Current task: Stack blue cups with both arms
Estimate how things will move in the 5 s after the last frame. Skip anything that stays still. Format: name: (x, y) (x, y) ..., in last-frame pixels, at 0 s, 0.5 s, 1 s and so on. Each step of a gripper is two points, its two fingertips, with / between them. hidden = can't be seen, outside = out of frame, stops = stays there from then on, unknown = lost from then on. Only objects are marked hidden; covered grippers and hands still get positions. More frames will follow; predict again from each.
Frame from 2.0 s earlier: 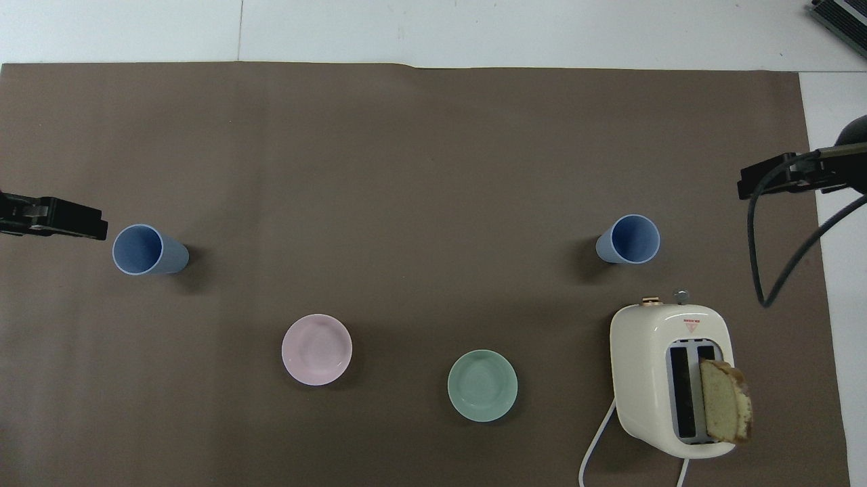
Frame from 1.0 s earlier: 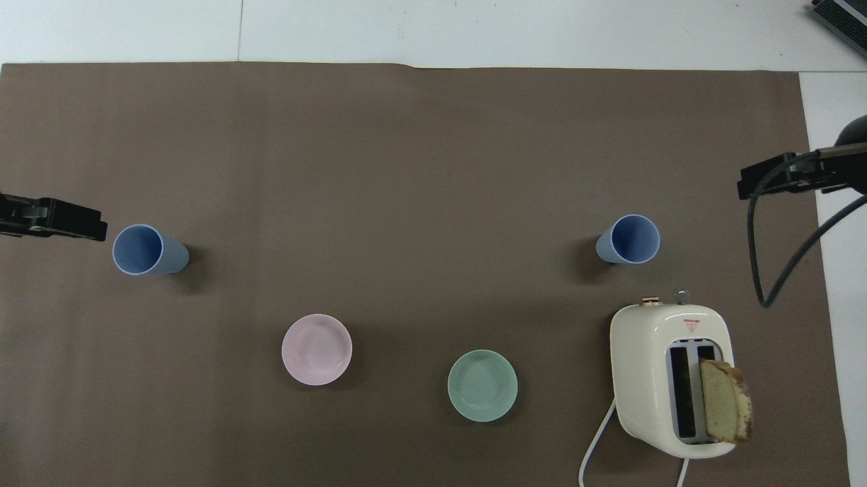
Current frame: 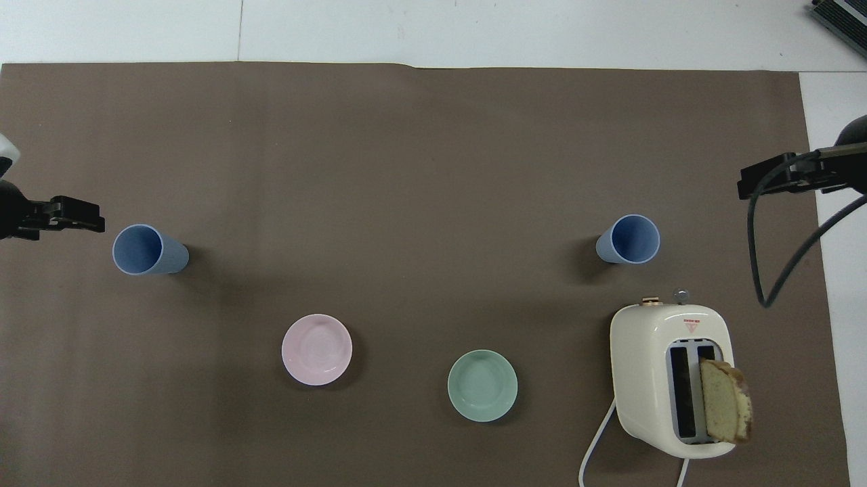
blue cup: (148, 250) (148, 250) (148, 250) (151, 236) (185, 195) (321, 203) (386, 220) (401, 233) stops
robot's left gripper: (96, 225)/(34, 233) (128, 233)/(74, 241) (145, 249)/(107, 255) (128, 240)/(126, 241) (163, 200)/(161, 200) (305, 212)/(303, 213) (366, 227)/(364, 228) (382, 238)/(380, 239) (392, 231)/(361, 242) (335, 194)/(284, 214) (239, 202)/(179, 212)
robot's right gripper: (821, 185)/(744, 191) (821, 185)/(744, 191) (821, 185)/(744, 191) (821, 185)/(744, 191) (821, 185)/(744, 191) (821, 185)/(744, 191) (821, 185)/(744, 191) (821, 185)/(744, 191) (821, 185)/(744, 191) (820, 185)/(743, 191) (762, 187)/(696, 192)

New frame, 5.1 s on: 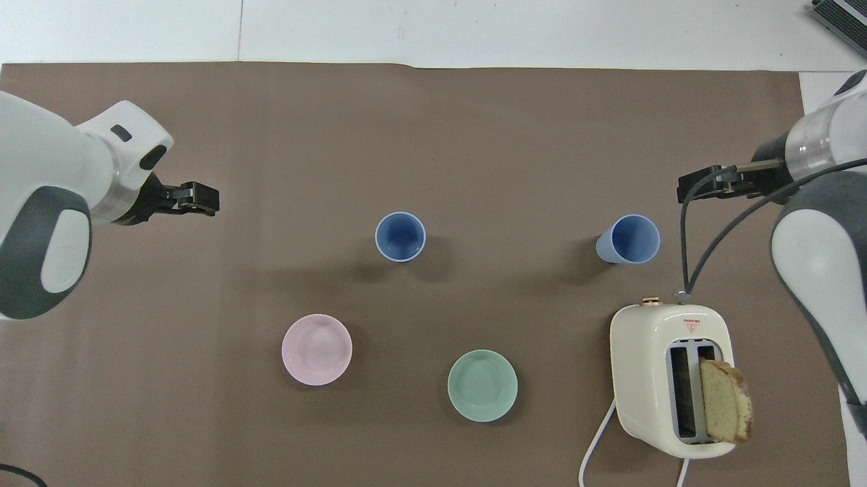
blue cup: (629, 239) (629, 239) (630, 241) (631, 243) (631, 243) (631, 243) (631, 243) (631, 243) (621, 229) (533, 224) (455, 217)
robot's left gripper: (211, 207)/(149, 213) (144, 232)/(77, 225) (100, 245)/(21, 235) (98, 250)/(18, 240) (96, 248)/(16, 238) (93, 248)/(13, 238) (86, 247)/(6, 239) stops
robot's right gripper: (744, 192)/(681, 197) (691, 199)/(639, 202) (676, 216)/(628, 217) (673, 222)/(625, 224) (689, 214)/(639, 215) (686, 227)/(636, 229) (682, 233)/(633, 236) (658, 230)/(635, 233) (644, 225)/(642, 226) (570, 216)/(567, 216) (475, 217)/(472, 217)

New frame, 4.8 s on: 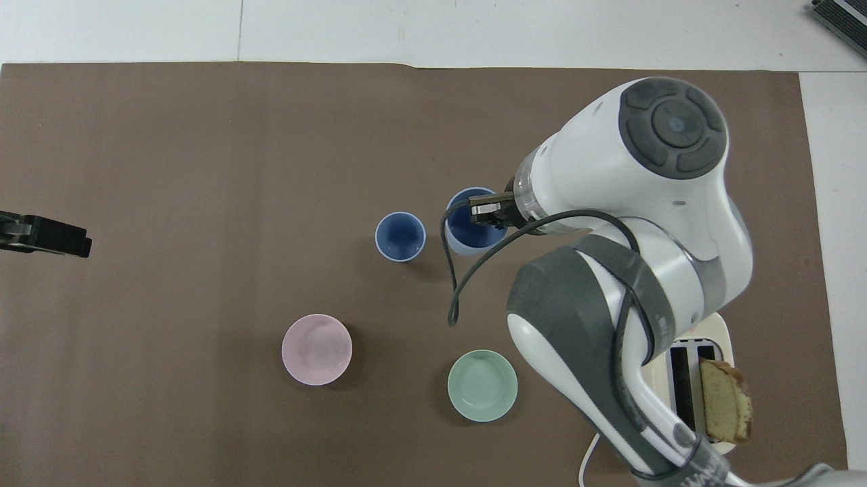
blue cup: (474, 222) (430, 211) (405, 219) (405, 227) (405, 228) (405, 233) (407, 233) (404, 233) stops
robot's right gripper: (505, 222)/(502, 222) (458, 211)/(455, 211) (432, 218)/(429, 218) (432, 229)/(429, 230) (433, 230)/(430, 230) (432, 234)/(430, 235) (442, 234)/(421, 237) (466, 223)/(414, 229) (568, 171)/(510, 175) (678, 163)/(610, 166) (710, 189)/(635, 192)

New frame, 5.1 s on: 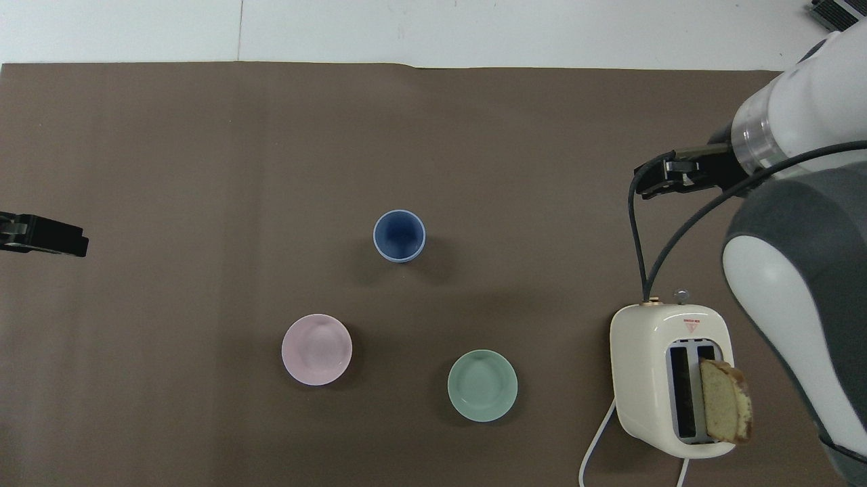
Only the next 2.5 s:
robot's right gripper: (721, 188)/(647, 192) (721, 188)/(647, 192) (720, 186)/(647, 188) (732, 183)/(659, 184) (782, 178)/(704, 177) (823, 182)/(748, 178)

